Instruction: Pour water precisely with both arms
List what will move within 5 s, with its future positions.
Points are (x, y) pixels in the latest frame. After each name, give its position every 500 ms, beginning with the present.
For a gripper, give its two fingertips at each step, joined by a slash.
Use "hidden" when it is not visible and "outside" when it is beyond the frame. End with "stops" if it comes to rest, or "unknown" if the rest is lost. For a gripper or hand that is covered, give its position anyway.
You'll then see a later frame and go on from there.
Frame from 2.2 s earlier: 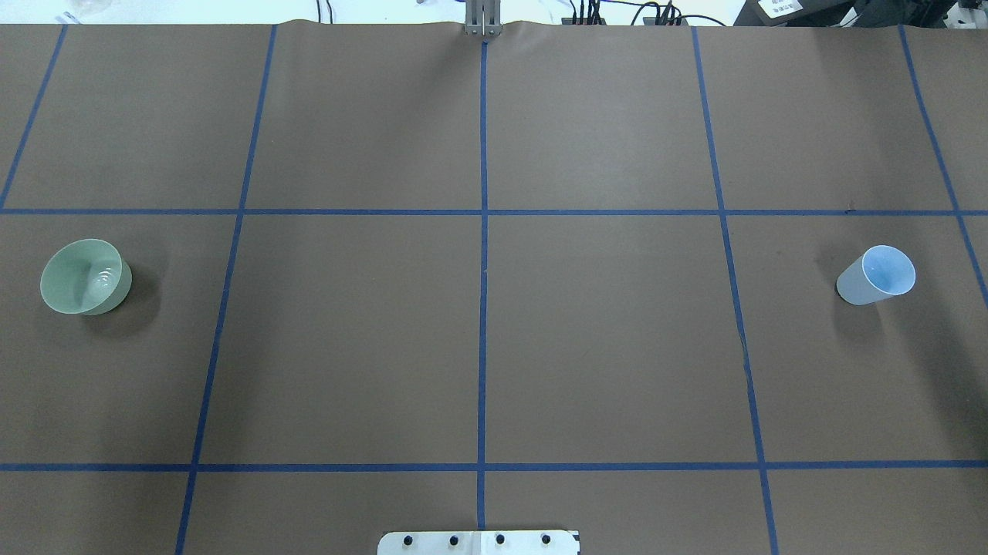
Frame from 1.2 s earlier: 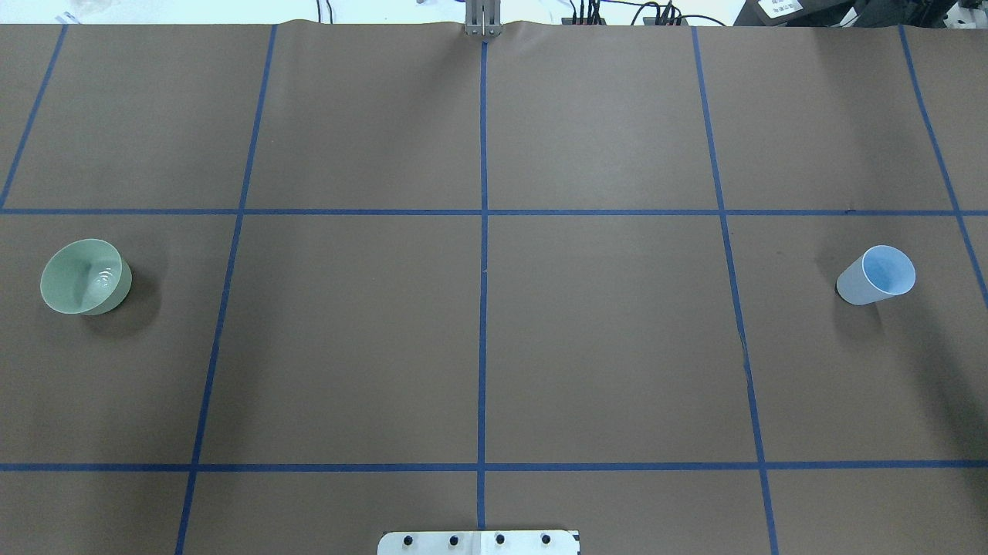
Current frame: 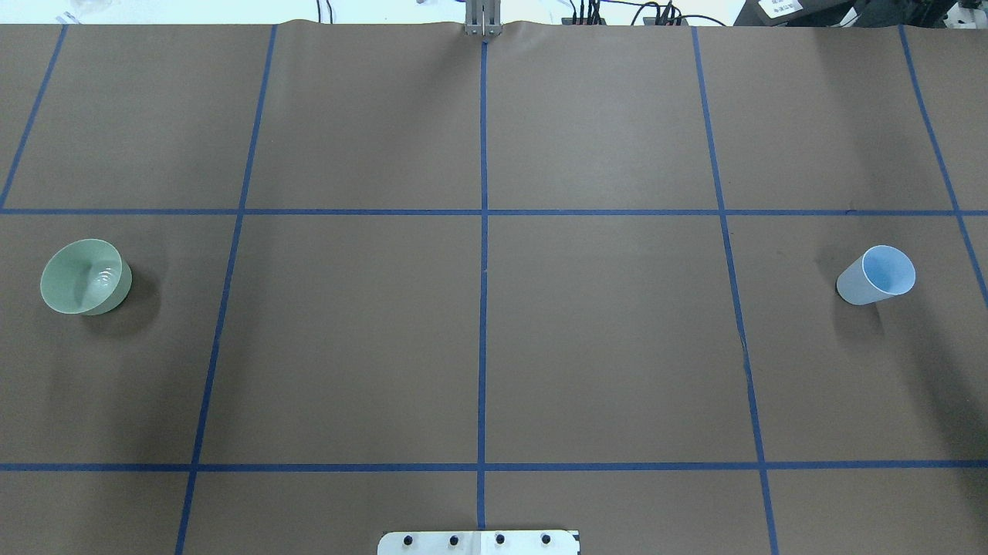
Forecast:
pale green bowl: (86, 277) (86, 277) (86, 277) (87, 277) (111, 266) (136, 255) (200, 239) (296, 220) (446, 261) (480, 268) (486, 280)
robot's left gripper: outside outside/(22, 264) outside/(53, 270) (21, 274)/(74, 273) (37, 278)/(72, 277) (82, 269)/(84, 269) (163, 229)/(163, 229) (299, 235)/(300, 235) (412, 273)/(414, 272) (443, 278)/(444, 278) (448, 290)/(449, 290)

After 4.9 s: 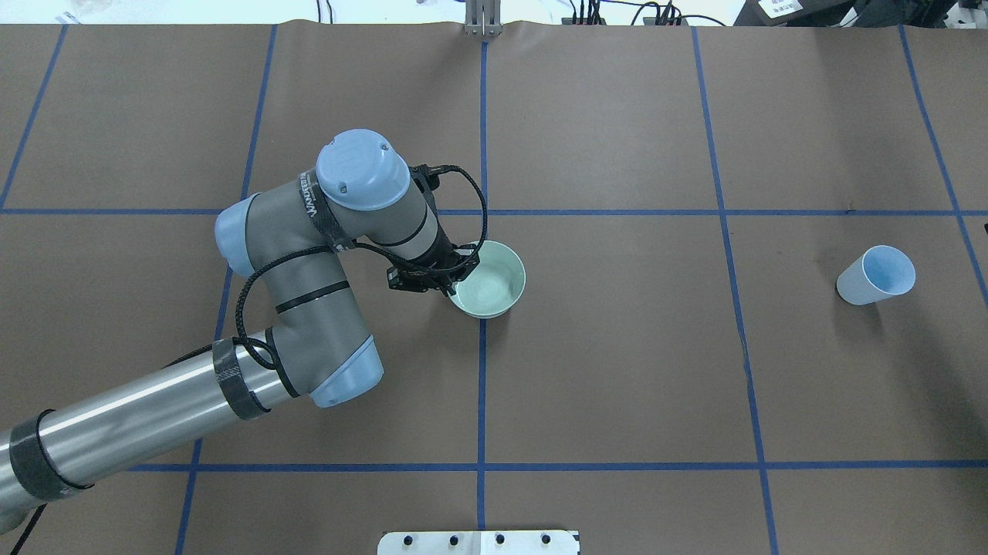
robot's left gripper: (448, 288)/(449, 288) (446, 293)/(448, 293) (432, 292)/(462, 284) (420, 267)/(478, 250) (407, 245)/(467, 226) (402, 241)/(461, 221) (401, 240)/(460, 220) (400, 239)/(459, 219) (393, 236)/(452, 216) stops
robot's right gripper: outside outside outside (974, 238)/outside (935, 266)/(975, 244) (918, 273)/(953, 245) (906, 286)/(939, 254) (892, 294)/(927, 260) (887, 299)/(922, 266) (872, 297)/(906, 265) (858, 288)/(892, 256)

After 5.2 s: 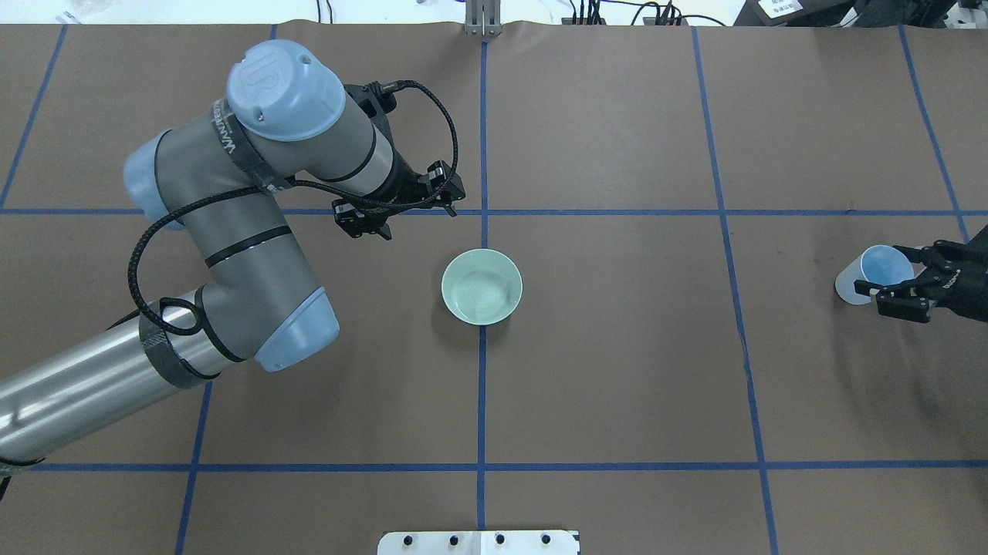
light blue cup: (875, 276) (875, 275) (875, 274) (874, 274) (874, 274) (873, 274) (872, 273) (847, 249) (766, 221) (679, 193) (563, 231)
robot's left gripper: (390, 231)/(449, 211) (388, 231)/(447, 210) (383, 232)/(442, 212) (382, 232)/(441, 211) (378, 234)/(436, 214) (377, 235)/(436, 214) (378, 235)/(436, 214) (376, 233)/(436, 212) (338, 219)/(397, 201) (293, 209)/(351, 197) (280, 210)/(338, 200)
robot's right gripper: (855, 284)/(890, 253) (858, 283)/(893, 252) (851, 284)/(886, 253) (851, 287)/(886, 256) (852, 289)/(886, 258) (848, 288)/(881, 257) (846, 283)/(874, 258) (824, 258)/(850, 234) (764, 204)/(796, 182) (650, 211)/(688, 186) (544, 252)/(582, 222)

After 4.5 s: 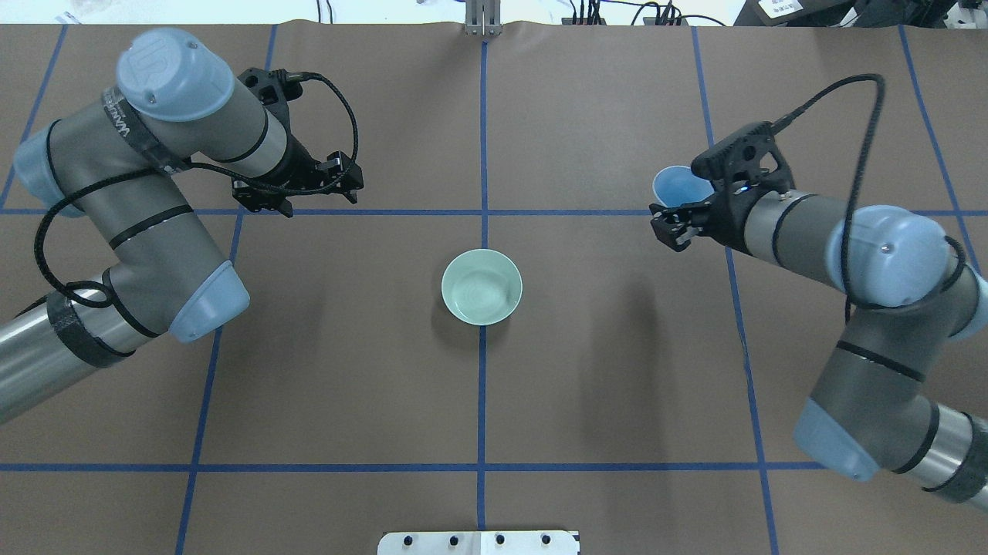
light blue cup: (681, 193) (565, 231) (542, 250) (528, 267) (537, 271) (546, 275) (550, 277) (552, 272) (546, 267) (533, 267) (548, 256)
robot's left gripper: (293, 209)/(351, 197) (281, 210)/(339, 200) (215, 194)/(273, 189) (151, 180)/(210, 178) (141, 177)/(201, 175) (137, 181)/(196, 178) (133, 185)/(192, 182) (132, 186)/(191, 183) (131, 187)/(191, 184) (132, 185)/(192, 182) (137, 176)/(197, 173)
robot's right gripper: (652, 210)/(690, 185) (544, 252)/(582, 222) (518, 278)/(551, 245) (509, 281)/(535, 247) (525, 282)/(544, 244) (532, 291)/(544, 252) (536, 290)/(545, 251) (541, 284)/(548, 244) (537, 279)/(542, 239) (517, 278)/(528, 240) (510, 283)/(537, 249)

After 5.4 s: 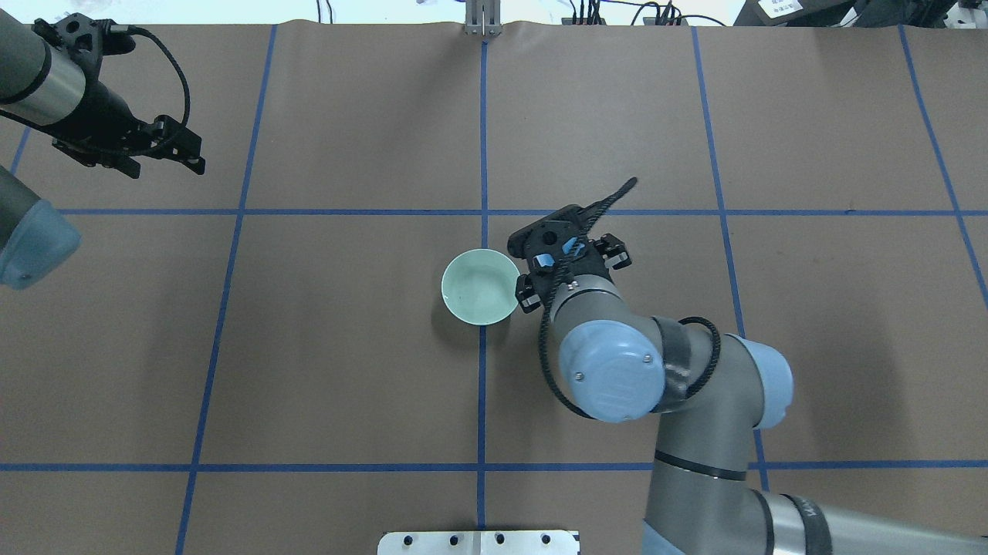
light blue cup: (562, 247) (670, 224) (732, 231) (790, 241) (839, 252) (851, 257) stops
robot's left gripper: (139, 171)/(200, 168) (140, 171)/(201, 168) (140, 170)/(200, 167) (139, 169)/(200, 166) (139, 166)/(199, 163) (137, 166)/(198, 163) (137, 166)/(198, 162) (138, 168)/(199, 164) (139, 169)/(201, 165) (239, 202)/(299, 192) (371, 261)/(429, 251)
robot's right gripper: (543, 262)/(585, 242) (637, 228)/(684, 227) (731, 230)/(776, 240) (782, 243)/(825, 253) (817, 244)/(858, 252) (830, 249)/(869, 255) (825, 241)/(878, 250) (841, 234)/(896, 243) (900, 207)/(958, 213) (980, 188)/outside outside

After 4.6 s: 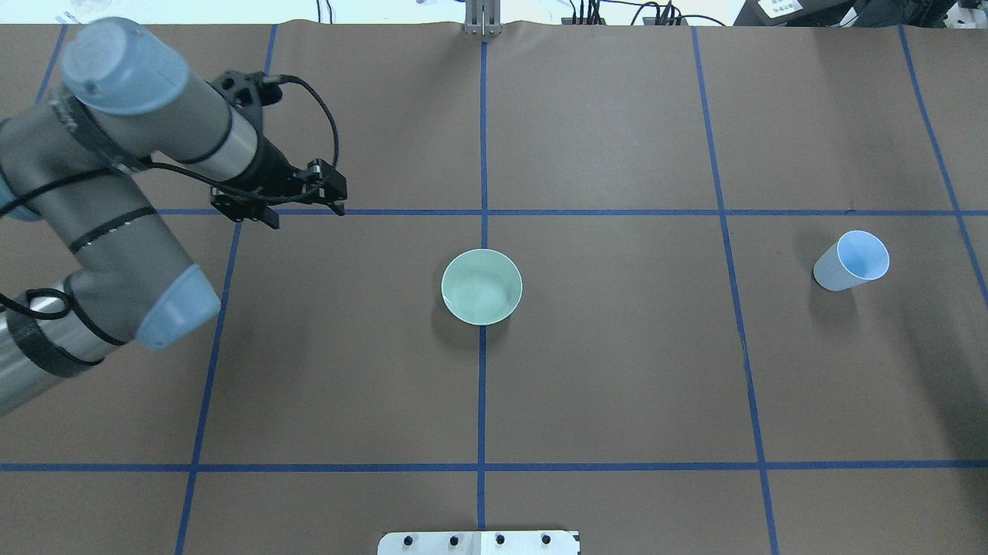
pale green bowl: (482, 287) (482, 287) (482, 287) (472, 278) (430, 249) (237, 258) (124, 274) (93, 283) stops
robot's left gripper: (280, 221)/(339, 209) (387, 271)/(443, 262) (410, 292)/(456, 285) (436, 292)/(440, 291) (383, 253)/(384, 253) (195, 257)/(196, 257) (81, 272)/(82, 272) (54, 280)/(55, 280) (48, 283)/(53, 283) outside/(40, 250) outside

